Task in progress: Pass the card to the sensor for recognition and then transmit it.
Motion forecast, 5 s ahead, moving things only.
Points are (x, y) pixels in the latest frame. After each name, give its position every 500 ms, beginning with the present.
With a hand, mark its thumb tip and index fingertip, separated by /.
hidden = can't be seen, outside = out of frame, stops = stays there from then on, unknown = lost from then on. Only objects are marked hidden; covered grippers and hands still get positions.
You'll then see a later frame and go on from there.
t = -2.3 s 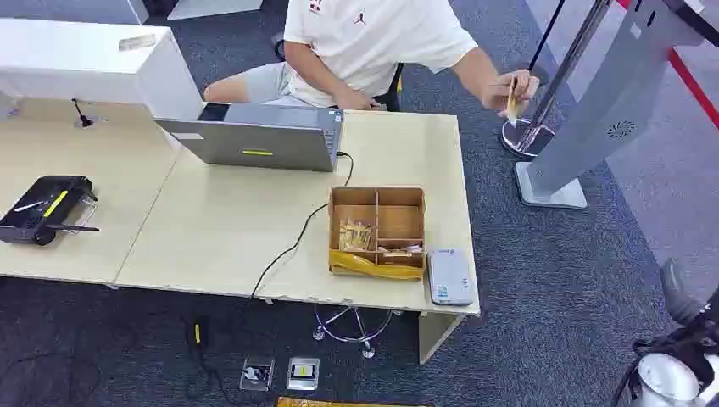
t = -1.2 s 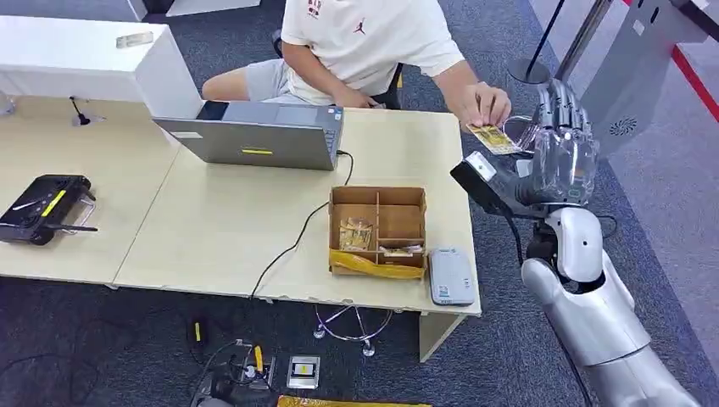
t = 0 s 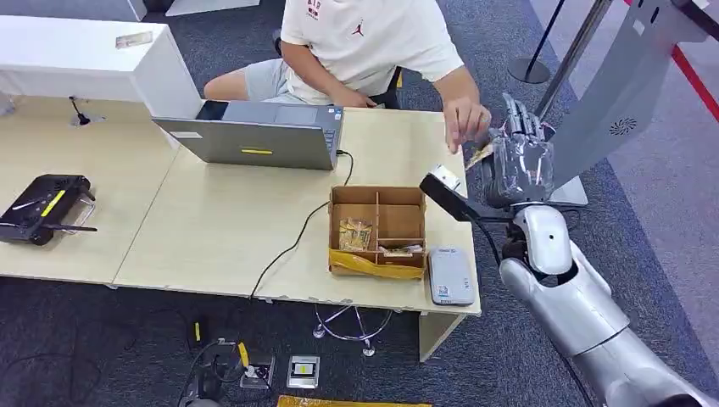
small yellow printed card: (481, 155) (479, 166) (475, 211) (472, 235) (467, 253) (461, 263) (459, 261) (463, 233) (467, 178) (427, 159) (398, 148)
right robot hand: (490, 146)/(495, 133) (483, 160)/(489, 144) (479, 207)/(483, 192) (475, 230)/(479, 216) (471, 250)/(472, 235) (465, 260)/(464, 246) (463, 259)/(461, 244) (467, 229)/(466, 215) (471, 174)/(471, 161) (434, 155)/(429, 137) (412, 171)/(412, 132)
human hand on the right: (451, 144)/(454, 152) (419, 160)/(427, 169) (417, 168)/(424, 174) (415, 170)/(422, 176) (415, 172)/(422, 177) (415, 172)/(422, 177) (412, 169)/(420, 177) (413, 156)/(419, 170) (419, 134)/(427, 160) (420, 150)/(415, 163) (392, 143)/(386, 154)

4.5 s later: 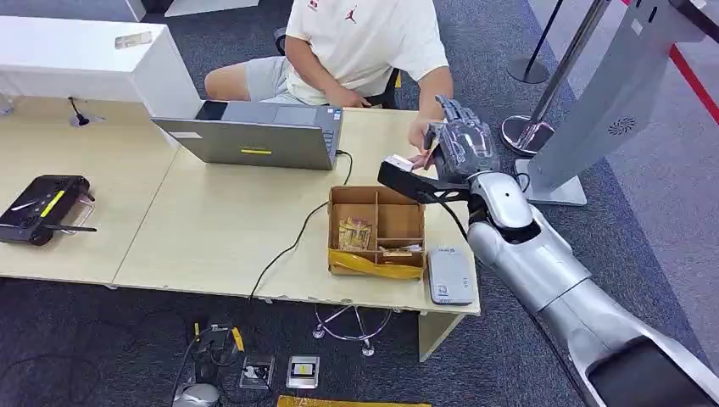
small yellow printed card: (427, 159) (398, 148) (377, 159) (372, 161) stops
right robot hand: (434, 155)/(429, 137) (412, 171)/(412, 132) (403, 194)/(419, 135) (400, 218)/(413, 153) (398, 241)/(404, 175) (397, 264)/(395, 197) (400, 267)/(396, 203) (403, 269)/(399, 208) (406, 272)/(401, 212) (403, 266)/(399, 221) (402, 255)/(399, 228)
human hand on the right: (420, 150)/(415, 163) (392, 143)/(386, 154) (382, 152)/(386, 162) (378, 155)/(385, 163) (376, 156)/(382, 164) stops

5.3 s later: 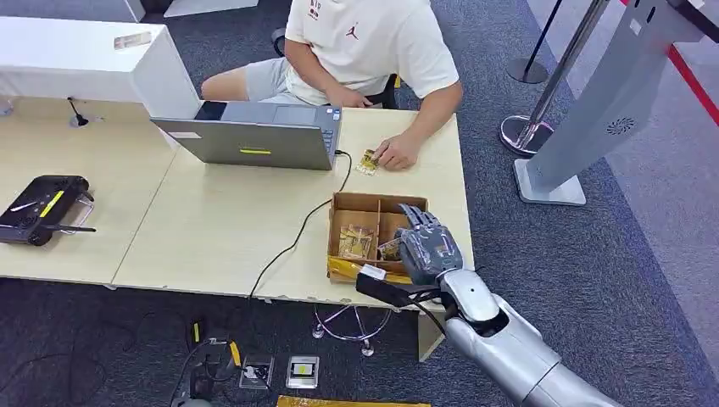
yellow printed card: (394, 247) (408, 215) (416, 177) (406, 152) (402, 148) (381, 172) (370, 179) (377, 196) (389, 228) (396, 248) (396, 250)
right robot hand: (401, 247)/(399, 232) (417, 211)/(415, 197) (426, 171)/(421, 156) (413, 151)/(411, 135) (407, 158)/(408, 131) (426, 165)/(434, 108) (490, 189)/(517, 124) outside outside outside outside
human hand on the right: (373, 157)/(379, 164) (374, 155)/(381, 163) (407, 121)/(407, 142) (399, 135)/(402, 152) (400, 140)/(398, 157) (391, 165)/(389, 179) (386, 172)/(385, 186) (391, 187)/(390, 200) (400, 215)/(400, 229) (401, 234)/(402, 251) (400, 240)/(399, 258)

